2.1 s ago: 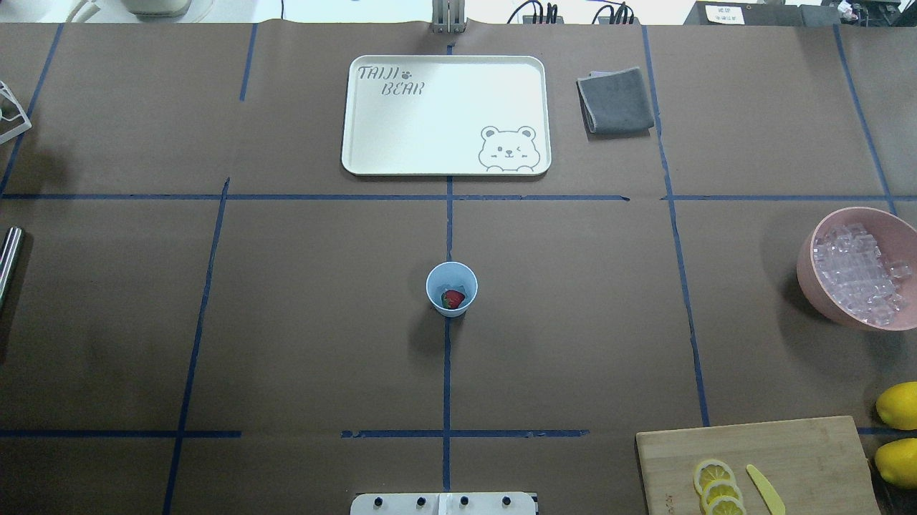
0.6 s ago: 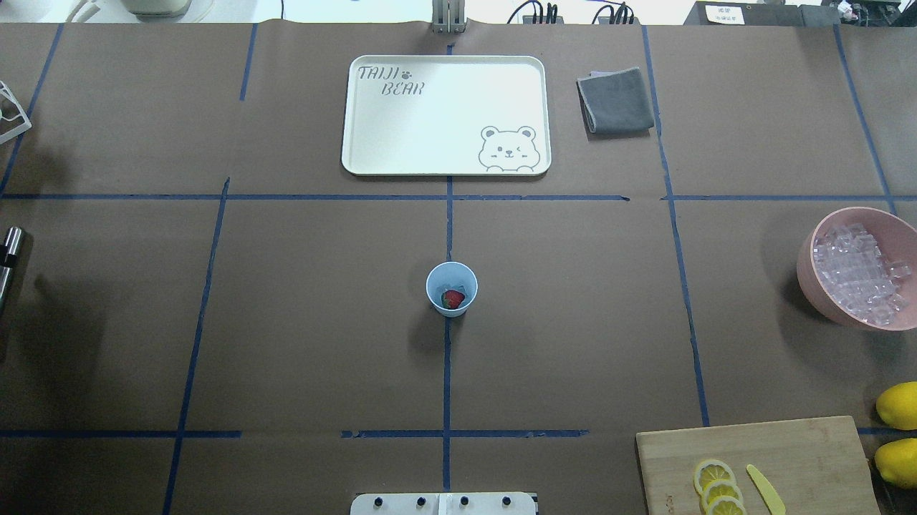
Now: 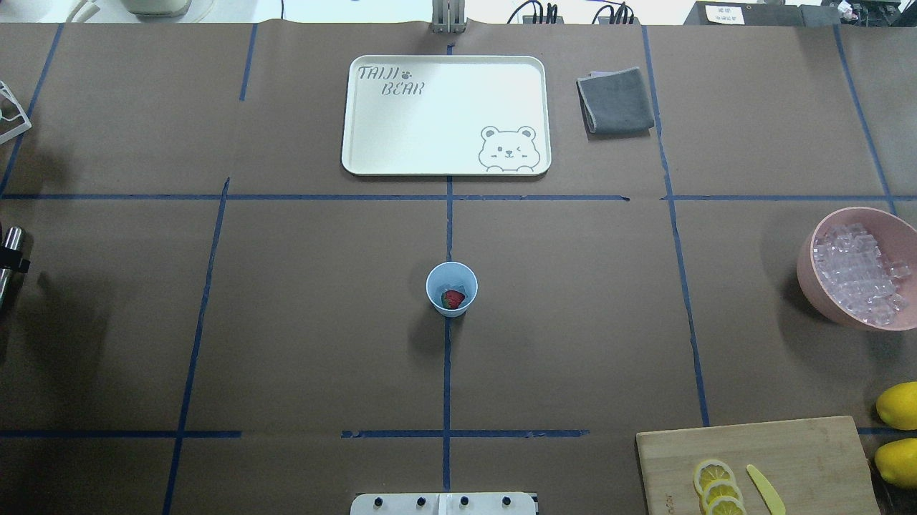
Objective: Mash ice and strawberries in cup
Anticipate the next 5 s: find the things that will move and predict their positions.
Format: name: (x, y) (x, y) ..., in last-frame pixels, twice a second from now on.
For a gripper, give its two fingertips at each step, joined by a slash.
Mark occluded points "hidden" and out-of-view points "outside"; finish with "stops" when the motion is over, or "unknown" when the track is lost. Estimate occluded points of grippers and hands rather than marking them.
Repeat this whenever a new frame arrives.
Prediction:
steel muddler with black tip: (6, 266) (15, 261) (28, 254) (67, 214) (187, 181) (287, 186) (353, 196) (420, 206) (435, 242) (444, 256) (455, 268)
robot's left gripper: outside/(30, 268) (7, 265)/(31, 268) (26, 254)/(41, 256) (85, 192)/(97, 199) (214, 149)/(223, 161) (310, 161)/(315, 177) (391, 179)/(397, 199) (426, 185)/(435, 205) (442, 222)/(450, 242) (448, 230)/(457, 250) (462, 249)/(471, 268)

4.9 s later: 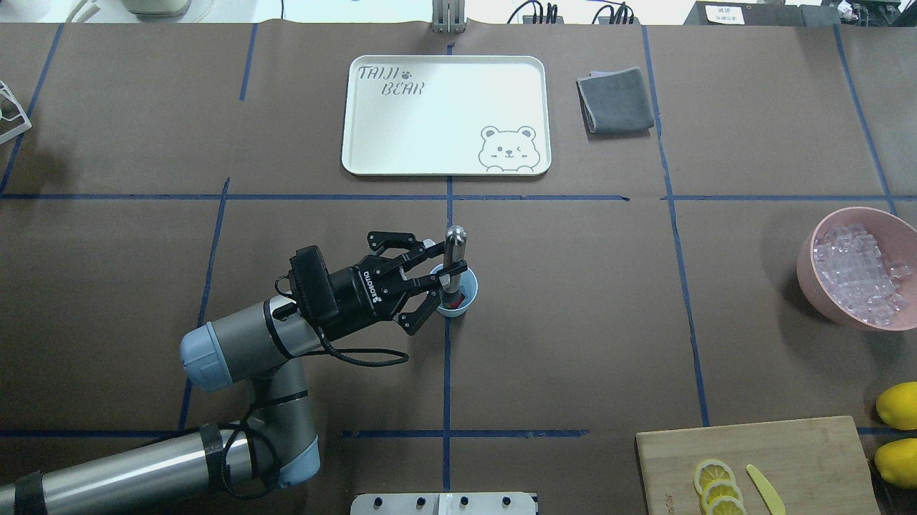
steel muddler with black tip: (454, 265) (458, 281) (459, 282) (467, 258) (476, 235) (484, 207) (455, 198) (403, 177) (282, 156) (152, 151) (25, 154)
robot's left gripper: (459, 243)/(468, 262) (465, 265)/(474, 284) (465, 267)/(474, 286) (465, 247)/(475, 266) (481, 205)/(493, 225) (498, 177)/(512, 199) (467, 176)/(480, 199) (414, 155)/(427, 176) (310, 133)/(323, 151) (157, 122)/(174, 135) (26, 147)/(47, 155)

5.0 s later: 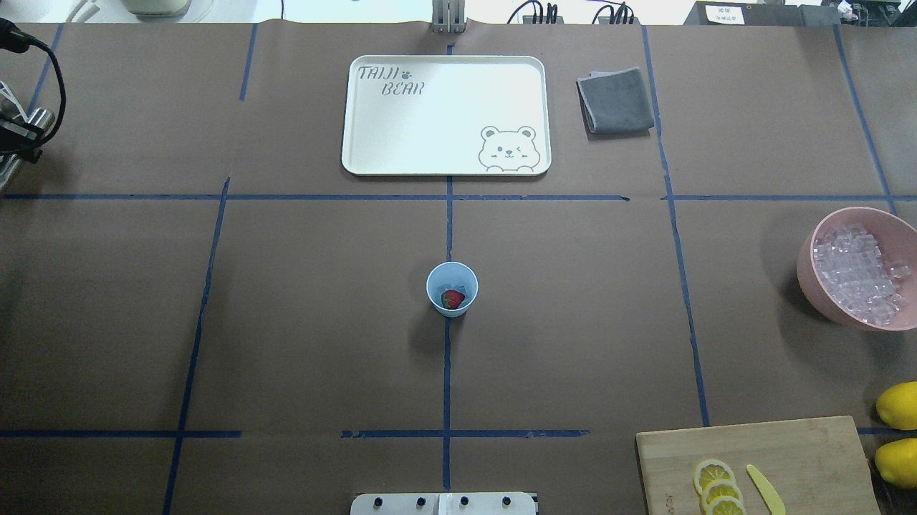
steel muddler with black tip: (14, 154) hidden hidden hidden hidden (9, 250) stops
robot's left gripper: (20, 152)/(41, 159) outside outside outside outside/(16, 244) outside/(29, 241) outside/(8, 231) outside outside outside outside

